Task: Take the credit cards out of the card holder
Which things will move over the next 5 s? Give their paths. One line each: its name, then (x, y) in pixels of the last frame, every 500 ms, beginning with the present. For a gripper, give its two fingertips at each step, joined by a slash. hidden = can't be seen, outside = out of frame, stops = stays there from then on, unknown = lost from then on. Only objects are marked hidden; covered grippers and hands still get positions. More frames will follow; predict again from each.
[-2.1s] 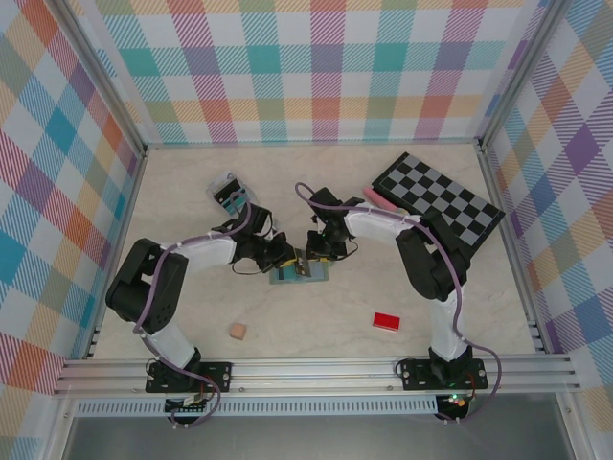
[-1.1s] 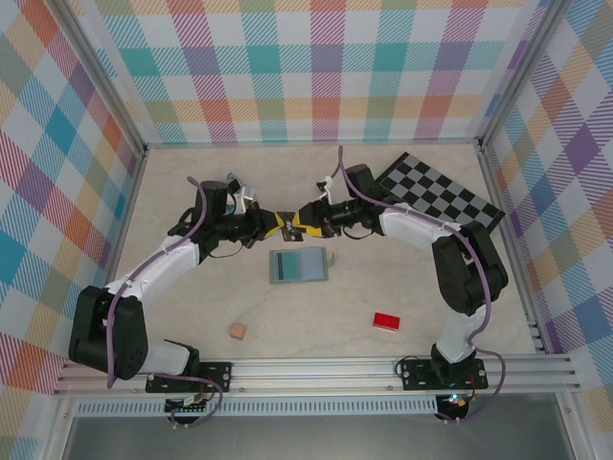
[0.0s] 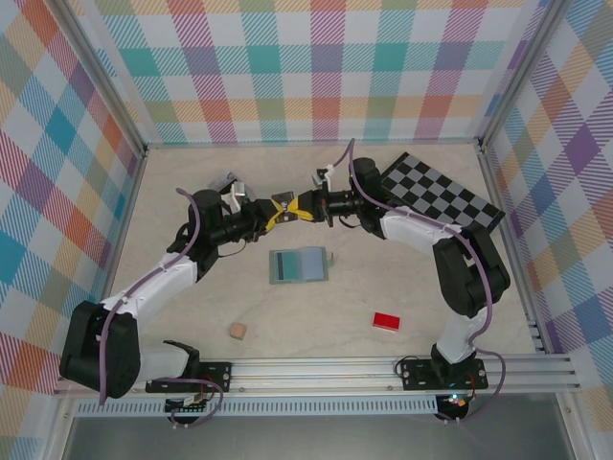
black printed credit card: (284, 207) (266, 196) (248, 186) (231, 181) (227, 191) stops
robot's left gripper: (268, 202)/(270, 199) (259, 190)/(259, 190) (224, 165)/(224, 165) (220, 172)/(220, 172) (203, 181)/(203, 181) (207, 186)/(208, 186) (200, 174)/(212, 185) (175, 164)/(206, 170) (185, 225)/(218, 214) (230, 243)/(248, 232) (259, 250)/(264, 247)
robot's right gripper: (289, 206)/(289, 206) (298, 209)/(309, 219) (322, 206)/(343, 219) (331, 204)/(356, 217) (329, 207)/(353, 221) (329, 206)/(353, 219) (328, 205)/(352, 219) (304, 225)/(330, 227) (284, 247)/(302, 248) (289, 251)/(298, 253) (291, 251)/(297, 252)

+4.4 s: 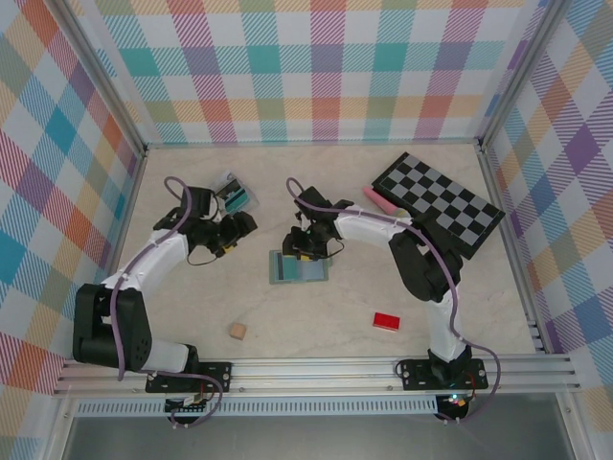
teal credit card: (286, 265) (286, 265) (286, 265) (286, 265) (286, 266) (287, 266) (288, 266) (288, 266) (288, 266) (289, 266) (300, 257)
robot's left gripper: (219, 240)/(240, 228) (258, 249)/(264, 246) (260, 254)/(262, 253) (258, 255)/(258, 255) (258, 256)/(258, 256) (258, 255)/(258, 255) (257, 256)/(259, 255) (263, 253)/(263, 252) stops
robot's right gripper: (287, 251)/(299, 253) (292, 251)/(298, 253) (293, 253)/(298, 254) (294, 259)/(298, 260) (293, 261)/(296, 261) (296, 262)/(296, 262) (297, 263)/(302, 264) (297, 257)/(304, 259) (295, 260)/(300, 261) (298, 260)/(298, 260) (311, 257)/(311, 257)

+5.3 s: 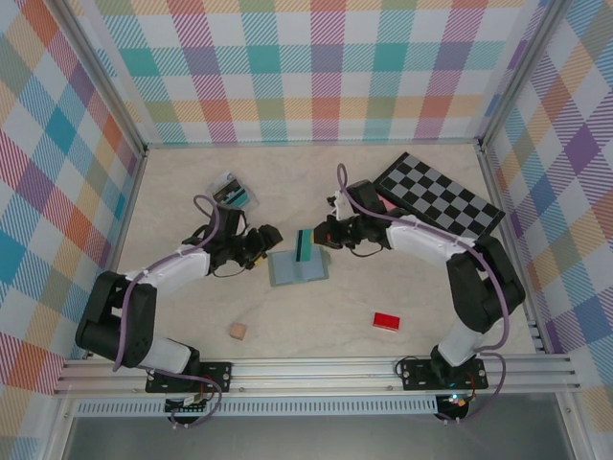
teal credit card: (305, 245) (299, 221) (294, 215) (291, 216) (271, 210) (251, 205) (235, 201) stops
robot's left gripper: (251, 248)/(268, 236) (263, 222)/(278, 203) (276, 204)/(279, 198) (279, 205)/(279, 205) (241, 206)/(241, 206) (222, 189)/(222, 189) (221, 191)/(221, 191) (225, 187)/(225, 187) (225, 189)/(225, 189) (219, 186)/(227, 192) (205, 161)/(228, 167)
robot's right gripper: (312, 238)/(312, 238) (309, 213)/(309, 213) (305, 207)/(305, 207) (306, 213)/(309, 215) (324, 218)/(346, 228) (330, 220)/(355, 229) (333, 222)/(358, 233) (334, 224)/(360, 236) (334, 224)/(359, 237) (334, 224)/(359, 237) (312, 233)/(341, 238)

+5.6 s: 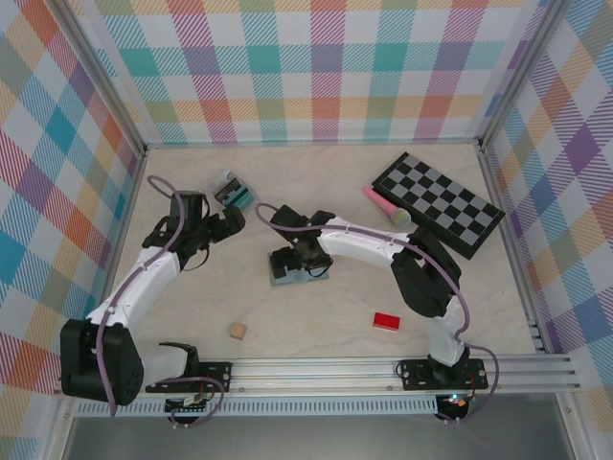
robot's left gripper: (187, 230)/(219, 217) (197, 253)/(227, 238) (205, 262)/(232, 246) (225, 259)/(245, 247) (252, 260)/(264, 253) (262, 260)/(270, 255) (260, 259)/(270, 254) (259, 260)/(269, 256) (263, 260)/(270, 256) (273, 256)/(278, 254) (274, 255)/(274, 255)
robot's right gripper: (282, 268)/(312, 259) (284, 270)/(314, 259) (287, 270)/(312, 260) (294, 266)/(314, 260) (298, 264)/(314, 260) (299, 263)/(314, 260) (299, 263)/(314, 261) (299, 263)/(314, 261) (299, 263)/(314, 261) (301, 262)/(314, 261) (305, 263)/(319, 261)

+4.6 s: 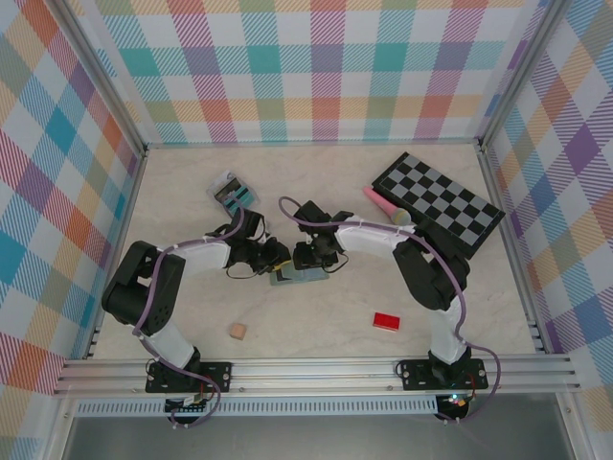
teal credit card: hidden hidden (287, 270) (291, 270) (294, 269) (294, 269) (294, 269) (294, 269) (294, 268) (282, 266) (282, 251)
robot's left gripper: (275, 256)/(279, 254) (271, 257)/(271, 257) (267, 255)/(277, 252) (279, 251)/(293, 245) (263, 252)/(273, 247) (266, 261)/(272, 257) (270, 261)/(275, 257) (272, 261)/(276, 259) (275, 257)/(275, 257) (263, 257)/(263, 257) (257, 244)/(257, 244)
robot's right gripper: (301, 262)/(314, 261) (305, 260)/(320, 258) (306, 251)/(326, 250) (311, 247)/(330, 246) (304, 251)/(314, 250) (299, 259)/(306, 259) (301, 264)/(308, 263) (301, 264)/(308, 264) (301, 264)/(308, 264) (302, 263)/(309, 263) (293, 240)/(307, 243)

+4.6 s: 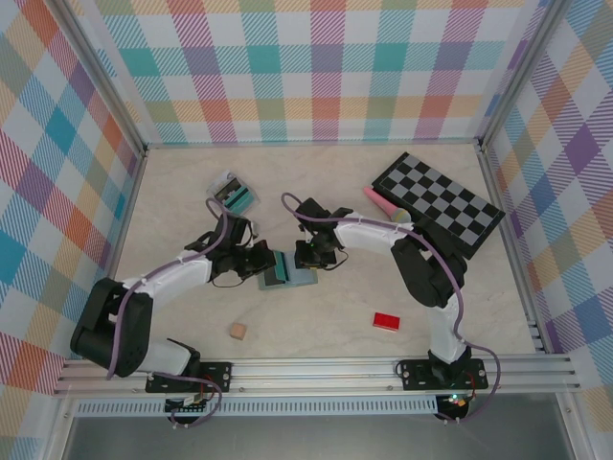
teal credit card: (280, 265) (282, 248) (285, 230) (281, 223) (275, 220) (260, 210) (250, 205) (246, 204) (241, 203) stops
robot's left gripper: (260, 256)/(260, 256) (259, 239)/(259, 239) (264, 217)/(264, 217) (264, 213)/(266, 209) (267, 211)/(267, 211) (240, 202)/(240, 202) (221, 183)/(221, 183) (221, 182)/(221, 182) (223, 187)/(223, 187) (221, 187)/(224, 190) (212, 176)/(228, 185)
robot's right gripper: (301, 263)/(309, 263) (290, 233)/(303, 237) (286, 227)/(290, 230) (285, 223)/(286, 224) (284, 224)/(287, 228) (312, 214)/(329, 223) (343, 214)/(366, 224) (346, 217)/(369, 227) (345, 216)/(367, 227) (344, 216)/(366, 228) (341, 219)/(364, 230)

